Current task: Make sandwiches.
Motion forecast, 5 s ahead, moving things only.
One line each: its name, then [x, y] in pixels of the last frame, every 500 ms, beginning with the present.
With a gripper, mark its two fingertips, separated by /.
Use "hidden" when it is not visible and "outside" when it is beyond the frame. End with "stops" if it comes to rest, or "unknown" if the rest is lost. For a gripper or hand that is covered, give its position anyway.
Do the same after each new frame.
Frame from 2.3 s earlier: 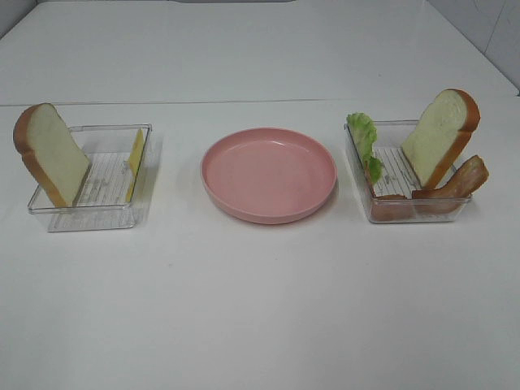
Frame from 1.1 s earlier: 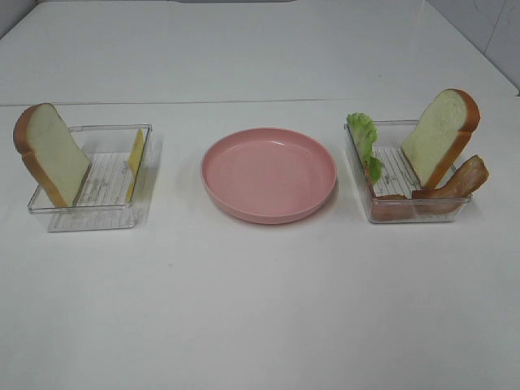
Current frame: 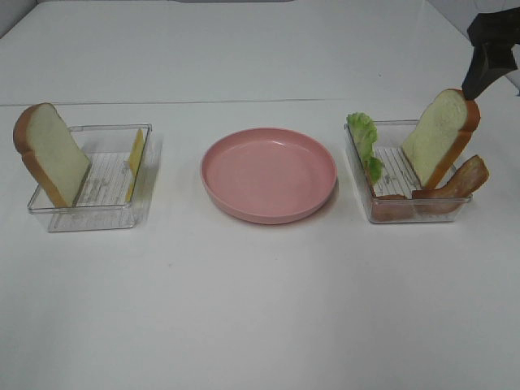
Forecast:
white bread slice: [441, 138] [441, 138] [441, 138] [441, 139] [441, 134] [452, 98] [374, 63] [268, 89] [243, 136] [244, 158] [259, 163]
black robot gripper: [468, 99]/[518, 102] [460, 83]/[518, 88] [442, 106]/[499, 114] [438, 126]/[486, 123] [435, 135]/[472, 125] [447, 98]/[481, 88] [370, 61]/[402, 50] [264, 89]/[294, 77] [239, 135]/[268, 122] [241, 156]/[269, 142] [249, 164]/[293, 147]

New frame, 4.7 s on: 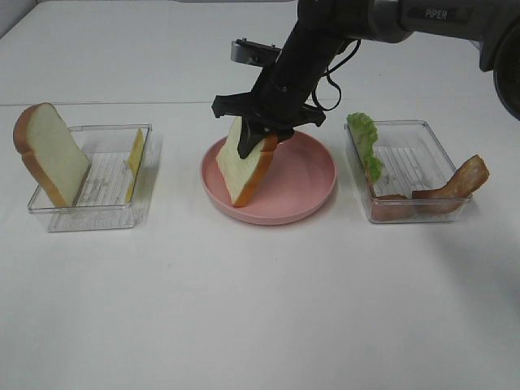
white bread slice: [246, 160] [265, 165] [270, 173] stops
green lettuce leaf: [365, 146] [365, 146] [365, 146] [365, 146] [365, 146] [365, 146] [365, 146] [366, 147] [368, 142] [369, 117] [362, 81]
black robot gripper: [243, 158]/[271, 144] [251, 167]/[304, 149] [267, 130]/[320, 114] [300, 77]/[360, 57] [343, 50]/[407, 33] [360, 69]/[423, 56] [347, 116]/[404, 104] [342, 149]/[385, 140] [354, 147]/[372, 142] [366, 121]/[376, 116] [362, 85]/[369, 80]

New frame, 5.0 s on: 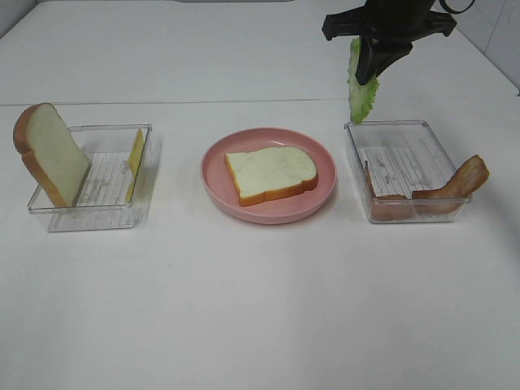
green lettuce leaf: [362, 81] [302, 92] [219, 136] [241, 154] [261, 157] [272, 164] stops
black robot gripper: [362, 85]/[369, 80] [301, 95]/[308, 91] [221, 139]/[229, 133] [250, 153]/[257, 145] [274, 154]/[281, 146] [263, 165]/[307, 147] [271, 136]/[328, 112] [314, 80]/[379, 54] [392, 28]/[460, 12] [456, 32]/[506, 28] [495, 76]/[518, 80]

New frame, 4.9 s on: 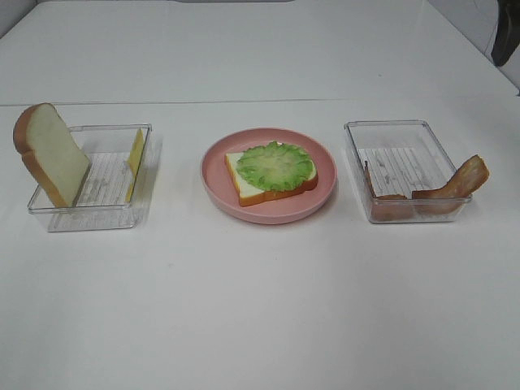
brown bacon strip: [453, 189] [453, 189] [453, 189] [453, 189] [453, 189] [453, 189] [452, 186] [460, 157] [421, 100] [323, 110] [268, 129]
black robot gripper: [497, 66]/[518, 69] [480, 137]/[518, 145] [460, 151]/[518, 161] [447, 164]/[512, 175] [436, 175]/[503, 186] [455, 176]/[483, 177] [464, 173]/[472, 171] [466, 140]/[474, 138] [423, 81]/[431, 80] [332, 93]/[339, 90] [273, 115]/[280, 112]

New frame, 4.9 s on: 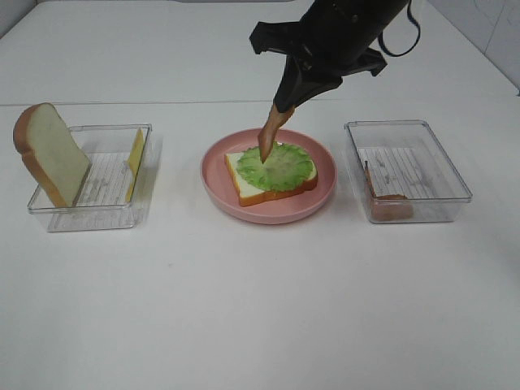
brown bacon strip: [275, 128] [251, 134] [227, 140] [244, 148] [261, 157] [263, 163] stops
black robot gripper: [280, 112]/[288, 109] [253, 122]/[260, 119] [225, 132]/[232, 129] [256, 142]/[263, 137] [288, 152]/[295, 145] [274, 166]/[324, 138] [309, 131]/[368, 102] [339, 107]/[406, 79] [349, 139]/[418, 120] [347, 189]/[413, 171] [344, 197]/[407, 181]

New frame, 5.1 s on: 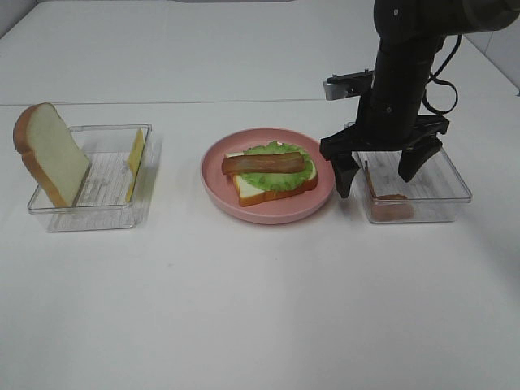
pinkish bacon strip: [383, 200] [386, 198] [378, 164] [358, 129] [315, 96] [260, 118] [241, 146] [253, 160] [255, 158] [259, 159] [265, 160]
black robot gripper: [344, 197]/[406, 181] [370, 189]/[382, 182] [374, 157]/[382, 151] [361, 121]/[369, 116] [320, 83]/[327, 78] [267, 104]/[274, 99] [252, 131]/[259, 126] [266, 143]/[273, 137] [273, 139]/[279, 134] [278, 145]/[284, 138] [276, 149]/[294, 137]

